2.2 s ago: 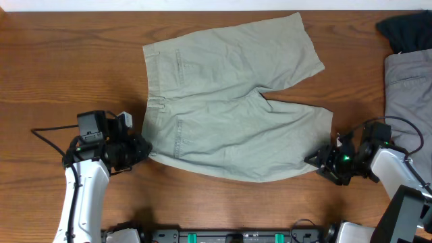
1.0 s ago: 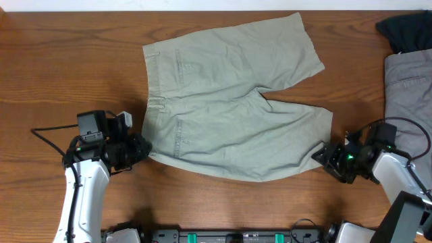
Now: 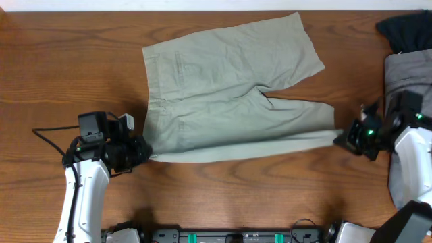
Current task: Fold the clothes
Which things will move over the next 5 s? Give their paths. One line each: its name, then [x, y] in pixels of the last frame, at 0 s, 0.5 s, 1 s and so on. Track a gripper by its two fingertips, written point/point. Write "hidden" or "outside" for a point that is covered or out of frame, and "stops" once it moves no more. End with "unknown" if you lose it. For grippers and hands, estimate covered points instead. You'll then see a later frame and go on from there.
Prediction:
khaki green shorts: [231, 93] [227, 99] [230, 94] [230, 86] [225, 83] [222, 82] [218, 73] [214, 69] [211, 70] [209, 72] [208, 72]
robot's left gripper: [150, 150]/[151, 150] [153, 156]/[153, 156] [152, 151]/[153, 151] [144, 116]/[144, 115] [133, 96]/[133, 96] [130, 89]/[130, 89] [128, 87]/[128, 87] [124, 87]/[124, 87] [109, 90]/[127, 79] [106, 104]/[127, 94] [113, 117]/[136, 109]
robot's right gripper: [336, 140]/[336, 140] [341, 132]/[341, 132] [351, 95]/[351, 95] [326, 46]/[326, 46] [299, 35]/[299, 35] [292, 34]/[292, 34] [282, 3]/[282, 3] [268, 6]/[268, 6] [257, 14]/[262, 24] [268, 2]/[271, 10] outside

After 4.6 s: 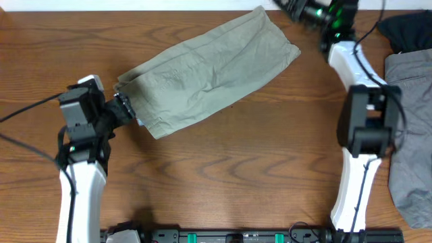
khaki green shorts: [208, 72] [208, 72] [208, 72] [210, 75] [216, 88] [216, 88] [217, 88] [217, 91] [217, 97] stops
robot's left gripper: [105, 106]/[127, 97] [117, 120]/[140, 112] [142, 136]/[163, 130] [143, 143]/[164, 137] [143, 142]/[164, 136] [146, 140]/[165, 134] [133, 115]/[155, 110] [141, 117]/[163, 113] [140, 117]/[162, 113] [144, 123]/[165, 119] [149, 124]/[169, 120]
robot's right gripper: outside outside [279, 42]/[284, 43] [277, 65]/[277, 65] [276, 103]/[276, 103] [270, 64]/[279, 64] [293, 78]/[297, 78] [292, 112]/[292, 112] [278, 95]/[281, 96] [286, 72]/[299, 74] [285, 75]/[297, 77]

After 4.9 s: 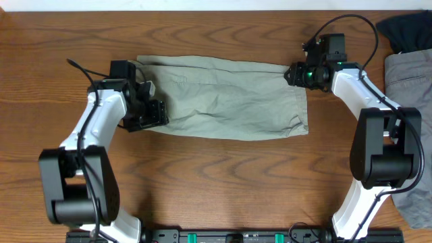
khaki green shorts: [217, 97] [221, 95] [226, 92] [229, 90] [229, 90] [234, 93] [245, 99] stops
robot's left gripper: [149, 125]/[168, 121] [150, 124]/[169, 120] [150, 124]/[169, 120] [149, 124]/[169, 120] [148, 126]/[170, 122] [148, 107]/[162, 106] [178, 96]/[191, 100] [204, 91]/[209, 94] [201, 91]/[205, 93] [174, 84]/[181, 85] [174, 82]/[188, 84]
robot's right gripper: [285, 75]/[297, 77] [286, 82]/[286, 82] [305, 54]/[305, 54] [308, 63]/[315, 65] [298, 77]/[306, 79] [303, 104]/[303, 104] [315, 120]/[315, 120] [288, 111]/[289, 112] [274, 133]/[275, 133] [281, 142]/[281, 142] [282, 118]/[282, 118]

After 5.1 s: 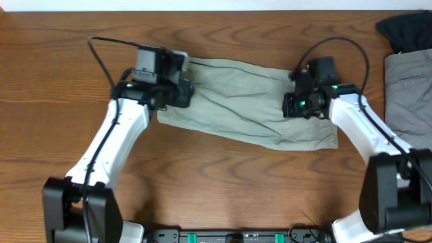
robot's left gripper: [184, 90]/[197, 93] [205, 119]/[214, 120] [204, 119]/[213, 119] [203, 119]/[214, 119] [203, 119]/[215, 118] [203, 119]/[216, 119] [202, 115]/[215, 115] [212, 77]/[219, 80] [205, 86]/[211, 88] [197, 84]/[202, 85] [180, 72]/[198, 76]
robot's right gripper: [282, 106]/[282, 106] [268, 104]/[268, 104] [312, 88]/[312, 88] [300, 81]/[300, 81] [244, 98]/[245, 98] [273, 78]/[273, 78] [304, 71]/[304, 71] [305, 111]/[305, 111] [301, 112]/[301, 113] [315, 132]/[315, 132] [320, 136]/[320, 136]

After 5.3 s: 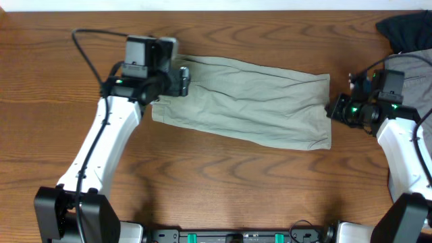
khaki green shorts: [241, 101] [241, 101] [241, 101] [242, 102] [227, 109] [207, 115] [223, 118] [249, 120] [231, 121] [220, 122] [225, 121]
robot's left gripper: [163, 77]/[187, 79] [137, 96]/[163, 88] [149, 94]/[170, 88] [171, 95]/[180, 93] [162, 112]/[162, 111] [135, 92]/[136, 92] [184, 89]/[185, 89] [211, 92]/[212, 93] [171, 98]/[172, 98] [169, 83]/[170, 83] [225, 96]/[226, 97]
robot's right gripper: [324, 104]/[325, 104] [280, 114]/[280, 114] [280, 126]/[280, 126] [281, 126]/[281, 126] [286, 124]/[286, 124] [298, 101]/[298, 101] [298, 102]/[298, 102] [298, 111]/[298, 111] [299, 119]/[299, 119] [280, 121]/[280, 121] [275, 122]/[275, 122]

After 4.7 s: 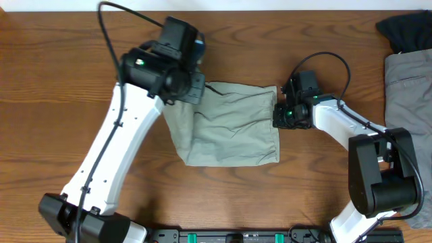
khaki green shorts: [221, 122] [228, 120] [229, 122] stops
robot's left gripper: [195, 88]/[196, 88] [236, 101]/[238, 102] [246, 112]/[261, 120] [205, 93]/[227, 100] [204, 106]/[224, 113] stops
robot's right gripper: [275, 121]/[275, 121] [275, 123]/[275, 123] [275, 124]/[275, 124] [280, 123]/[283, 123] [252, 122]/[256, 121] [245, 134]/[256, 129] [245, 124]/[253, 119] [243, 127]/[249, 123] [242, 107]/[250, 102] [238, 101]/[245, 97] [240, 106]/[240, 106]

